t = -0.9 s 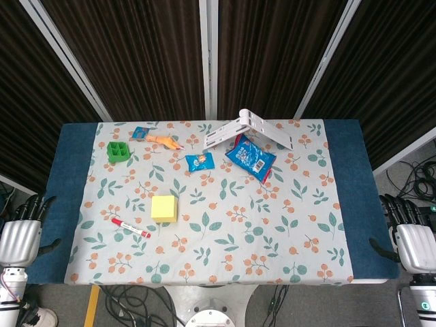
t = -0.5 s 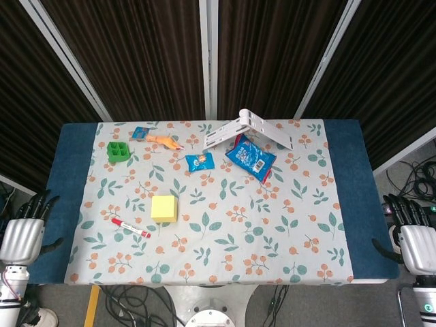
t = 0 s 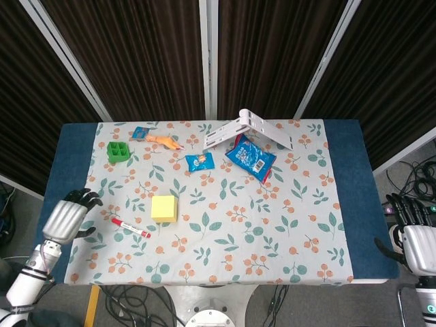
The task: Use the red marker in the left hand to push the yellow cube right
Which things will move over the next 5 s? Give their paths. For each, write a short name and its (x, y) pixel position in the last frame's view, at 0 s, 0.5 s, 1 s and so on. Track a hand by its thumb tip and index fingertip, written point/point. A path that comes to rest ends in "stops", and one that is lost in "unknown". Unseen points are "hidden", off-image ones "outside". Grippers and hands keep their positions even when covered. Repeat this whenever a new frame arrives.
red and white marker: (131, 228) (131, 228) (131, 228) (131, 228) (131, 228) (131, 228) (130, 226) (121, 219) (126, 213) (142, 208) (165, 203)
yellow cube: (164, 208) (164, 208) (164, 208) (164, 208) (164, 208) (164, 208) (164, 208) (164, 208) (165, 208) (175, 206) (196, 203)
left robot hand: (95, 229)/(102, 204) (112, 232)/(124, 214) (124, 229)/(134, 215) (128, 230)/(137, 217) (129, 231)/(138, 218) (129, 230)/(136, 219) (126, 229)/(133, 217) (117, 223)/(122, 210) (124, 217)/(129, 204) (142, 212)/(148, 199) (163, 207)/(169, 194)
right robot hand: (375, 239)/(387, 196) (376, 239)/(388, 196) (376, 239)/(388, 196) (377, 239)/(389, 196) (377, 239)/(390, 197) (378, 240)/(390, 197) (378, 240)/(391, 198) (380, 240)/(394, 198) (384, 241)/(399, 198) (388, 243)/(404, 200) (388, 243)/(404, 201)

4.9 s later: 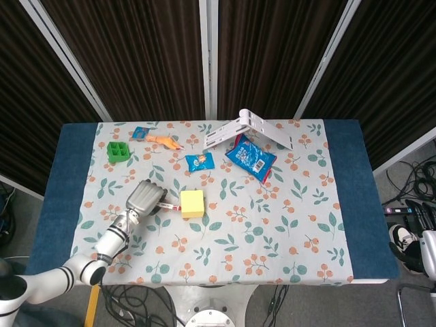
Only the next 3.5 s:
red and white marker: (161, 204) (181, 200) (172, 201) (189, 198) (208, 198) (183, 196) (172, 199) (171, 200)
yellow cube: (192, 204) (213, 199) (211, 199) (220, 198) (239, 196) stops
left robot hand: (159, 208)/(164, 196) (178, 203)/(186, 190) (170, 205)/(176, 192) (186, 201)/(193, 188) (206, 201)/(213, 188) (181, 199)/(188, 187) (164, 202)/(174, 180) (112, 207)/(114, 172)
right robot hand: (390, 243)/(406, 200) (383, 245)/(396, 202) (379, 245)/(390, 203) (381, 246)/(393, 202) (382, 245)/(394, 201) (379, 243)/(389, 200) (378, 243)/(388, 199) (376, 239)/(387, 196)

